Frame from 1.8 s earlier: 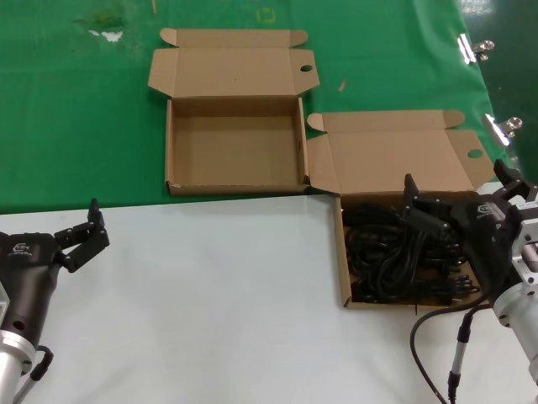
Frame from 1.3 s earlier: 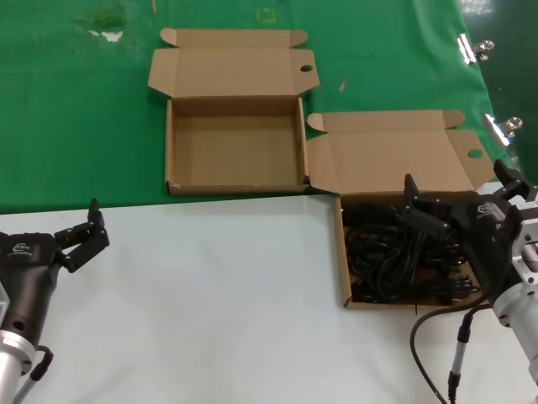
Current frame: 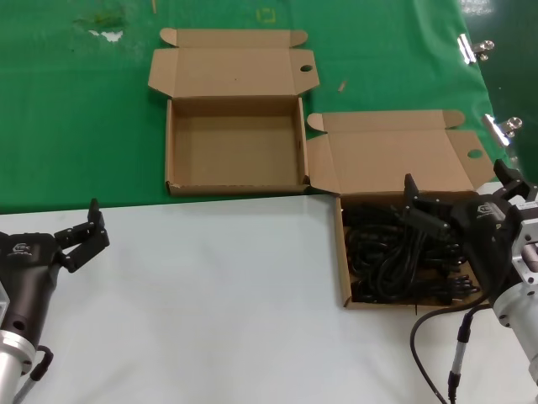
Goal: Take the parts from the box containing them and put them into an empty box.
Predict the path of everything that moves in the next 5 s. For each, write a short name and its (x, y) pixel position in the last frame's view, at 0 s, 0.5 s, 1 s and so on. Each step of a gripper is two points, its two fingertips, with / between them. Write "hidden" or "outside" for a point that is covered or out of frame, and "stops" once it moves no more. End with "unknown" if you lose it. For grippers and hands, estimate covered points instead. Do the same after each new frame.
robot's left gripper: outside/(93, 200) outside/(92, 200) (9, 195)/(84, 195) (25, 190)/(71, 190) (42, 187)/(56, 187) (46, 187)/(52, 187) stops
robot's right gripper: (410, 178)/(495, 164) (409, 178)/(495, 164) (403, 183)/(488, 163) (381, 190)/(451, 133) (383, 253)/(393, 159) (436, 283)/(394, 209) (442, 261)/(392, 206) (444, 253)/(398, 202) (428, 259)/(392, 220) (420, 264)/(398, 241) (418, 262)/(410, 255)

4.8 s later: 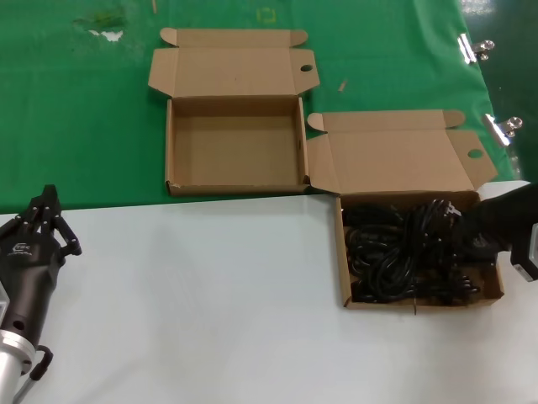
bundled black power cord: (408, 251) (406, 239) (395, 222) (377, 203) (359, 183) (324, 152) (281, 137) (249, 133) (241, 140) (240, 144) (236, 153)
robot's right gripper: (420, 263)/(408, 251) (417, 255)/(412, 250) (414, 226)/(410, 220) (403, 231)/(399, 224) (362, 191)/(360, 183) (321, 155)/(319, 147) (277, 140)/(274, 132) (242, 137)/(240, 130) (235, 146)/(232, 139) (235, 150)/(232, 144) (233, 152)/(228, 141)

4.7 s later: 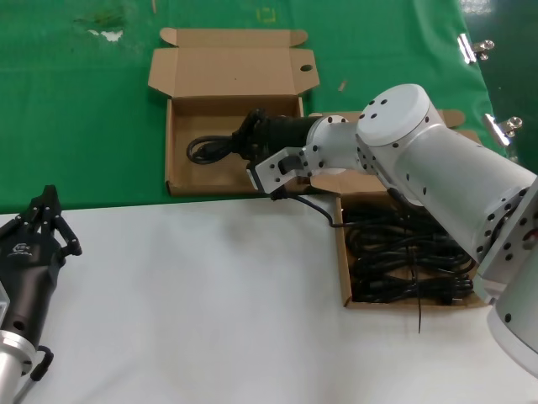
bundled black power cord: (240, 146) (233, 158) stops
robot's left gripper: (47, 187)/(52, 187) (47, 187)/(52, 187) (47, 187)/(52, 187) (47, 187)/(52, 187) (47, 187)/(52, 187) (44, 187)/(54, 187) (36, 188)/(62, 188) (15, 193)/(80, 193) (2, 198)/(89, 197) outside/(93, 200) outside/(93, 200)
robot's right gripper: (234, 149)/(231, 142) (232, 155)/(224, 137) (228, 153)/(215, 107) (243, 127)/(242, 57) (268, 111)/(283, 29) (270, 112)/(287, 29) (268, 134)/(297, 58) (278, 154)/(323, 89) (302, 167)/(363, 116) (342, 175)/(415, 140) (392, 178)/(476, 161)

